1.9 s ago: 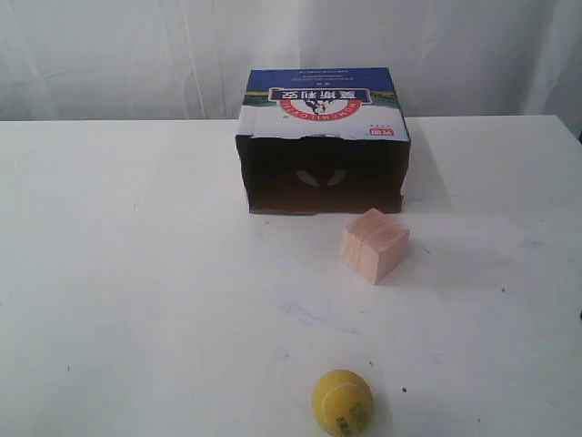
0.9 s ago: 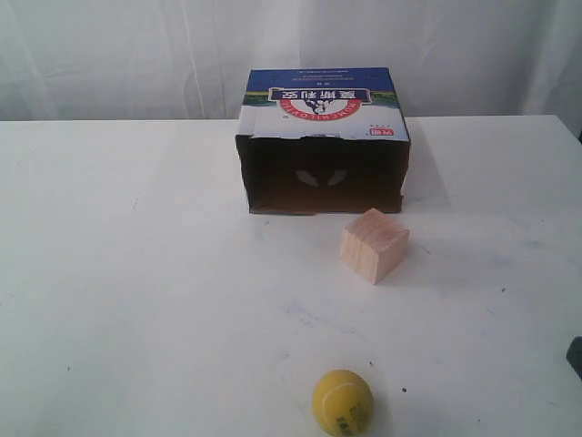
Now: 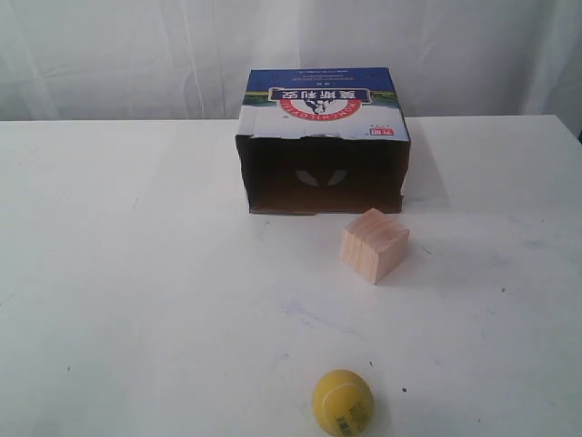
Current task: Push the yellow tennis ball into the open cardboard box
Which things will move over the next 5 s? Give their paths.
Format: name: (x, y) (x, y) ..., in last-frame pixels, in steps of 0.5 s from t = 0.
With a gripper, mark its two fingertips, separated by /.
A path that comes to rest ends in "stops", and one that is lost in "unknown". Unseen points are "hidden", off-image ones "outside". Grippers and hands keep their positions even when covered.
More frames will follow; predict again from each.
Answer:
yellow tennis ball: (343, 402) (343, 402) (343, 402) (343, 402) (343, 402) (343, 402) (333, 378) (326, 358) (323, 346) (320, 332) (316, 310)
robot's right gripper: outside outside outside (476, 283)/(476, 283) (370, 373)/(370, 373) (346, 411)/(346, 410) (301, 316)/(301, 316) (323, 320)/(323, 320) (330, 351)/(330, 351) (318, 331)/(318, 331) (307, 280)/(307, 280)

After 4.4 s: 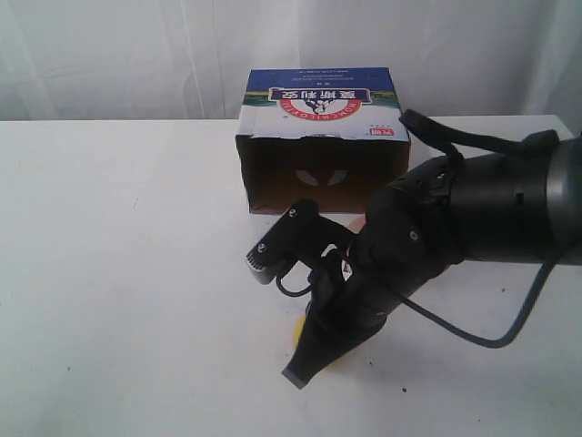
yellow tennis ball: (321, 337) (316, 314) (312, 292) (308, 274) (308, 272) (308, 246) (302, 197) hidden hidden (307, 165) (305, 163)
robot's right gripper: (321, 339)/(321, 339) (303, 280)/(303, 280) (318, 280)/(318, 280) (312, 271)/(312, 271) (305, 255)/(305, 255) (323, 299)/(323, 299) (320, 206)/(320, 206) (341, 250)/(341, 250) (366, 286)/(366, 286) (409, 279)/(409, 279) (502, 332)/(502, 332)

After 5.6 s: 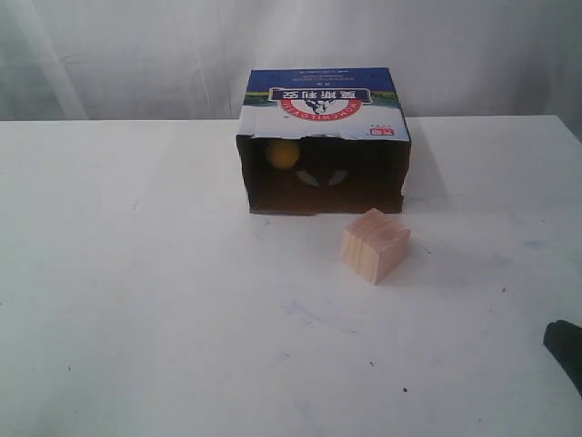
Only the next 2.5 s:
yellow tennis ball: (283, 152) (285, 137) (293, 132) (299, 129) stops

